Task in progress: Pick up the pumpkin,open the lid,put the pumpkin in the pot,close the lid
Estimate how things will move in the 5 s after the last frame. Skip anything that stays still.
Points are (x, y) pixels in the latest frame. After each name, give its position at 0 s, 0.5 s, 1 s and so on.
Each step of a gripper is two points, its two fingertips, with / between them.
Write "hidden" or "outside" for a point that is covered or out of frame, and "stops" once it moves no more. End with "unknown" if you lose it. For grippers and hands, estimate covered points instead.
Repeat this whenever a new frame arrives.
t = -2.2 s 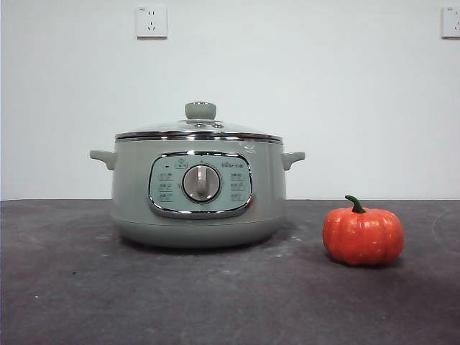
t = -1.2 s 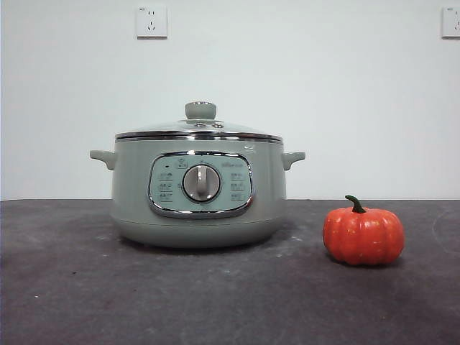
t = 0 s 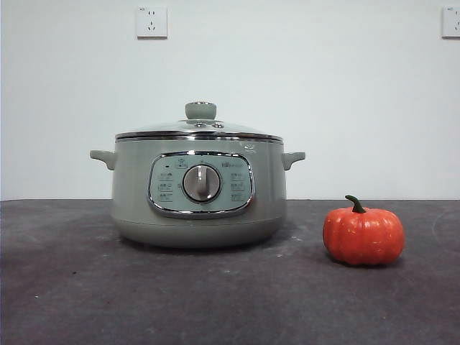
orange toy pumpkin: (364, 234) (364, 234) (364, 234) (366, 234) (381, 170) (422, 27) (453, 2) (449, 2) (442, 4) (404, 8) (288, 45)
glass pot lid with green knob: (199, 126) (199, 126) (199, 126) (199, 126) (199, 126) (199, 126) (199, 126) (199, 126) (199, 125) (177, 72) hidden
left gripper: outside outside outside outside outside outside (172, 91)/(215, 75) (185, 119)/(223, 114) (187, 118)/(215, 115) (166, 59)/(195, 57) outside
right gripper: outside outside (341, 167)/(404, 179) (337, 230)/(397, 225) (357, 162)/(414, 163) (381, 27)/(442, 40) outside outside outside (363, 0)/(419, 7) (270, 31)/(319, 49)

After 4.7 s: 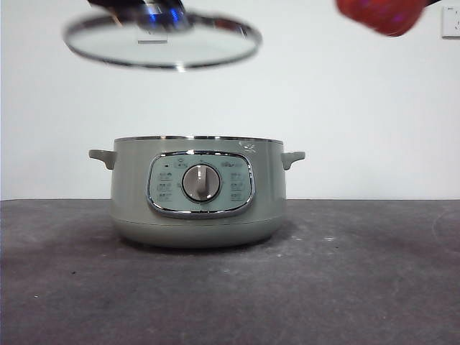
orange toy pumpkin: (382, 10) (231, 66) hidden hidden hidden hidden hidden hidden hidden hidden hidden
glass pot lid with green knob: (162, 37) hidden hidden hidden (124, 9) (148, 38) (181, 87) (193, 118) (199, 123) stops
left gripper: (152, 22)/(183, 19) outside outside outside outside (160, 44)/(190, 44) (169, 69)/(199, 68) (180, 106)/(209, 103) (187, 115)/(216, 112) (187, 118)/(216, 115) (177, 114)/(219, 107)
right gripper: (363, 0)/(419, 7) (214, 52)/(259, 75) (203, 127)/(246, 140) (197, 172)/(241, 180) outside outside outside outside outside outside outside

